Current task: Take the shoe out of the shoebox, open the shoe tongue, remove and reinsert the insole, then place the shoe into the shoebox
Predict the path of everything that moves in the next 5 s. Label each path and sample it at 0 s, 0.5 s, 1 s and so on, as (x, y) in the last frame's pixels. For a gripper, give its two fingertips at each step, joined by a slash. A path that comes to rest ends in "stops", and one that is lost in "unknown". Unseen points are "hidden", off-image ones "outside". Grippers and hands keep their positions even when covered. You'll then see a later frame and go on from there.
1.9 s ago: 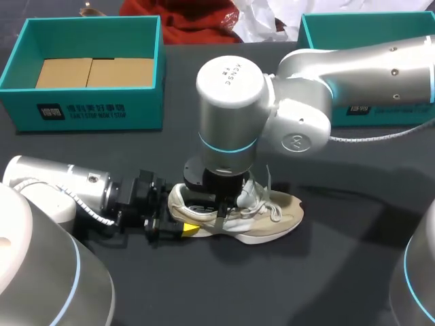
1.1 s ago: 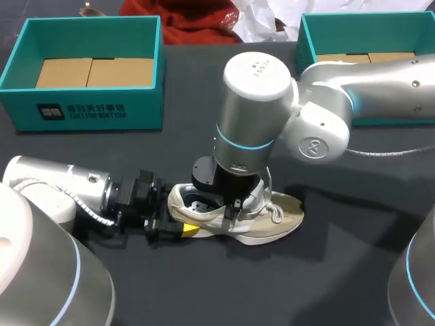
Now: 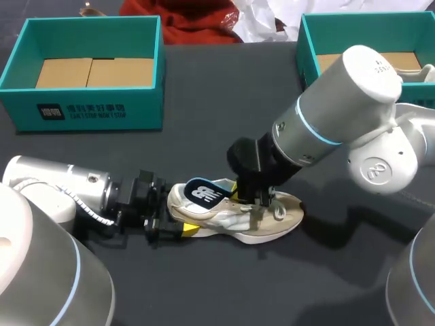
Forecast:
black and blue insole: (237, 207) (229, 205) (220, 203) (215, 201) (213, 200) (213, 200) (213, 200) (211, 199) (205, 196) (198, 192) (182, 173)
robot's right gripper: (233, 200)/(233, 199) (222, 198)/(221, 196) (210, 196)/(209, 194) (209, 201)/(204, 186) (208, 194)/(204, 181) (200, 195)/(195, 182) (199, 200)/(196, 191) (190, 203)/(189, 195) (181, 201)/(181, 200) (166, 191)/(166, 190) (151, 174)/(151, 172)

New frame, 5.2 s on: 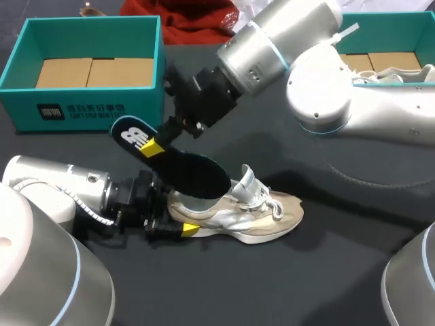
black and blue insole: (173, 160) (190, 138) (210, 118) (247, 112) (282, 118) (293, 131) (301, 138) (303, 143) stops
robot's left gripper: (200, 200)/(198, 228) (200, 200)/(198, 228) (200, 200)/(198, 228) (200, 200)/(198, 228) (200, 200)/(198, 228) (200, 200)/(198, 228) (200, 200)/(198, 228) (198, 200)/(196, 229) (185, 198)/(182, 229) (173, 195)/(168, 226) (172, 199)/(168, 230)
robot's right gripper: (142, 153)/(142, 152) (158, 141)/(158, 140) (192, 102)/(191, 100) (227, 82)/(227, 81) (261, 88)/(260, 87) (271, 102)/(271, 101) (281, 110)/(280, 109) (283, 116)/(282, 114) stops

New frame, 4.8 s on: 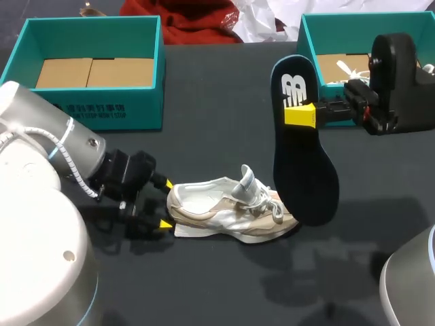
beige and white sneaker: (235, 211) (235, 211) (235, 211) (235, 211) (235, 211) (235, 211) (235, 211) (235, 211) (232, 211) (230, 211) (225, 209)
robot's left gripper: (173, 197)/(169, 228) (173, 190)/(170, 221) (174, 188)/(171, 219) (178, 184)/(175, 215) (193, 164)/(189, 197) (210, 170)/(207, 198) (216, 183)/(216, 206) (219, 196)/(219, 203) (222, 199)/(222, 200) (221, 191)/(220, 192) (219, 187)/(218, 187)

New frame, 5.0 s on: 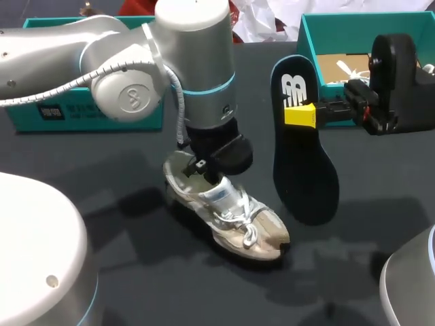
beige and white sneaker: (225, 209) (214, 212) (210, 217) (212, 217) (214, 217) (217, 216) stops
robot's left gripper: (219, 187)/(218, 187) (218, 188)/(217, 189) (218, 195)/(217, 195) (221, 194)/(220, 194) (224, 197)/(223, 197) (231, 200)/(230, 200) (247, 189)/(228, 190) (261, 144)/(226, 157) (246, 128)/(214, 146) (241, 106)/(218, 133) (242, 96)/(224, 127)

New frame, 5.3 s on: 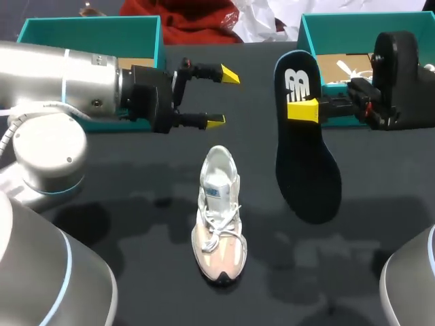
black and blue insole: (307, 141) (300, 124) (294, 107) (285, 95) (271, 90) (257, 92) (251, 93) (249, 92) (243, 93) (233, 96) (215, 102)
robot's left gripper: (237, 83)/(225, 119) (222, 72)/(217, 106) (220, 74)/(216, 108) (222, 76)/(220, 110) (228, 68)/(227, 101) (236, 65)/(234, 98) (244, 74)/(243, 87) (247, 77)/(246, 86) (247, 82)/(247, 84) (230, 87)/(230, 89) (209, 95)/(210, 97)
robot's right gripper: (286, 111)/(286, 110) (289, 71)/(289, 71) (284, 55)/(284, 55) (271, 56)/(270, 58) (248, 52)/(248, 54) (237, 57)/(237, 59) (230, 60)/(230, 62) (230, 62)/(230, 64) (230, 61)/(230, 64) (241, 56)/(237, 82) (255, 58)/(250, 90)

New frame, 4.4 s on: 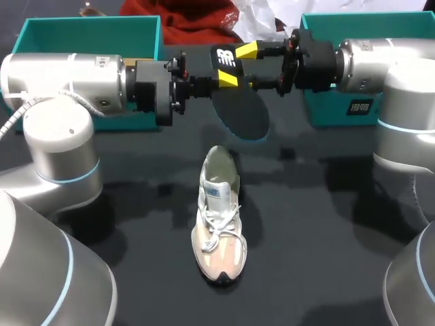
black and blue insole: (237, 95) (219, 101) (204, 93) (199, 70) (199, 59) (200, 65) (203, 78) (207, 97) (212, 114) (216, 119) (218, 120)
robot's left gripper: (236, 85)/(236, 87) (212, 95)/(212, 98) (208, 88)/(208, 91) (203, 78)/(204, 81) (204, 73)/(204, 76) (205, 76)/(205, 77) (207, 85)/(207, 85) (211, 98)/(211, 96) (217, 111)/(217, 110) (221, 116)/(221, 114) (223, 115)/(222, 114)
robot's right gripper: (236, 56)/(234, 78) (255, 58)/(250, 90) (255, 58)/(250, 90) (255, 58)/(250, 90) (255, 58)/(250, 90) (255, 58)/(250, 90) (255, 58)/(250, 90) (255, 58)/(250, 90) (255, 59)/(250, 90) (253, 53)/(258, 83) (235, 32)/(255, 64)

